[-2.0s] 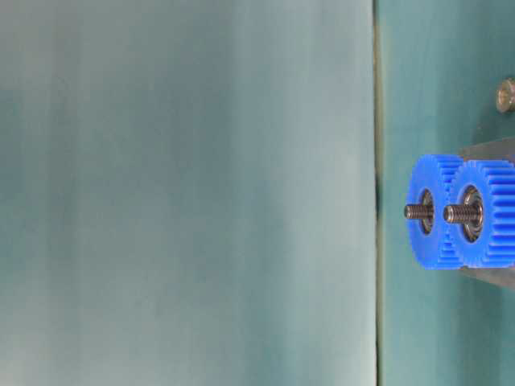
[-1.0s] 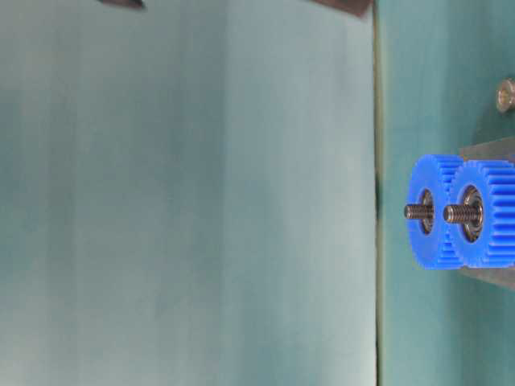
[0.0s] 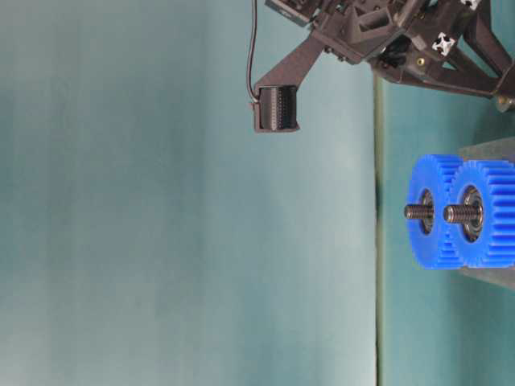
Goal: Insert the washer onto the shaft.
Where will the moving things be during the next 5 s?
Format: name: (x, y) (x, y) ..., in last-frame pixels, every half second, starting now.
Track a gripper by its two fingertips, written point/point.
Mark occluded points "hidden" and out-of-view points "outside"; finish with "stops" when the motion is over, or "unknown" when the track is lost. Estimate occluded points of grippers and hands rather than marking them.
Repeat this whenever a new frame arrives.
metal washer: (506, 95) (506, 95) (496, 90) (382, 158) (387, 192) (393, 211) (405, 206) (411, 208) (412, 209) (420, 211) (425, 211)
robot's right gripper: outside/(480, 99) (510, 100)/(489, 101) (485, 100)/(468, 100) (379, 164)/(368, 162) (383, 214)/(372, 209) (383, 227)/(372, 220) (394, 219)/(382, 212) (400, 220)/(388, 213) (397, 223)/(386, 215) (385, 225)/(361, 204) (497, 90)/(455, 94)

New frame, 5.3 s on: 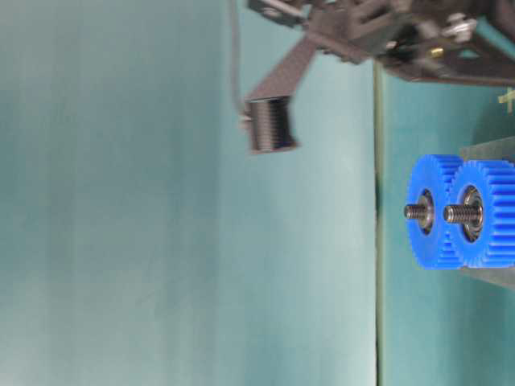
metal washer: hidden hidden hidden (484, 110) (418, 197) (428, 207) (438, 214) (449, 211) (449, 217) (453, 216) (465, 215)
robot's right gripper: outside/(509, 91) outside outside (478, 105)/(459, 108) (408, 194)/(393, 191) (427, 208)/(412, 203) (426, 220)/(411, 213) (438, 210)/(421, 205) (436, 220)/(419, 213) (440, 220)/(424, 213) (448, 222)/(420, 211)

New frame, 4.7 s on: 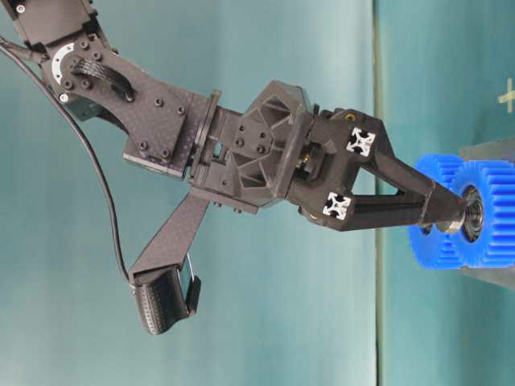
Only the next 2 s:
metal washer: (455, 216) (472, 215) stops
robot's right gripper: (442, 219)/(425, 213) (454, 228)/(412, 209) (266, 148)/(262, 146) outside/(271, 3) outside

